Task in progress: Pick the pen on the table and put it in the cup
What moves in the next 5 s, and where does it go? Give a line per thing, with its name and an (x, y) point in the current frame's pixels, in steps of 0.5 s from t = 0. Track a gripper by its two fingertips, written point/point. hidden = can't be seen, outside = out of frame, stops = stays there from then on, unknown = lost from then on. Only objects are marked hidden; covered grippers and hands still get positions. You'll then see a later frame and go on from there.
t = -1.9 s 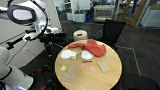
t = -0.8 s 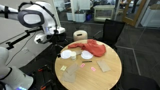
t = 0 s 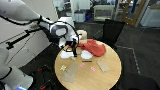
black pen: (87, 62) (87, 62) (87, 62) (87, 62) (87, 62) (87, 62) (87, 62) (87, 62) (87, 62) (87, 62) (87, 58)
gripper: (76, 57)/(75, 52) (83, 57)/(82, 52) (86, 60)/(85, 55) (86, 60)/(84, 54) (87, 61)/(85, 55) (89, 62)/(88, 57) (90, 63)/(89, 58) (91, 64)/(90, 59) (91, 64)/(91, 61) (91, 62)/(91, 61) (91, 59)/(91, 58)

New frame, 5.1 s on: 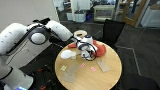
black pen: (87, 57) (85, 52) (84, 50) (82, 49) (81, 48) (81, 47) (82, 47) (83, 46) hidden hidden hidden
gripper: (92, 57)/(91, 57) (90, 52)/(90, 51) (86, 48)/(86, 48) (85, 46)/(84, 46) (85, 47)/(84, 46) (85, 46)/(85, 46) (87, 44)/(86, 44) (85, 43)/(84, 43) (82, 43)/(81, 43) (80, 41)/(79, 42) (77, 40)/(76, 40)

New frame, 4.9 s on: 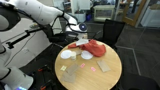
gripper: (78, 40)/(77, 40) (76, 39)/(75, 40) (73, 38)/(72, 39) (73, 39)/(72, 39) (72, 39)/(71, 39) (70, 39)/(69, 39) (69, 42)/(68, 43) (69, 44)/(68, 44) (69, 45)/(68, 45) (69, 45)/(68, 46) (70, 47)/(69, 47)

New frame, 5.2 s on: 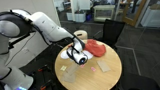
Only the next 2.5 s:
gripper: (70, 47)/(69, 48) (72, 49)/(71, 49) (73, 50)/(72, 50) (74, 50)/(71, 51) (76, 48)/(70, 50) (75, 44)/(69, 47)

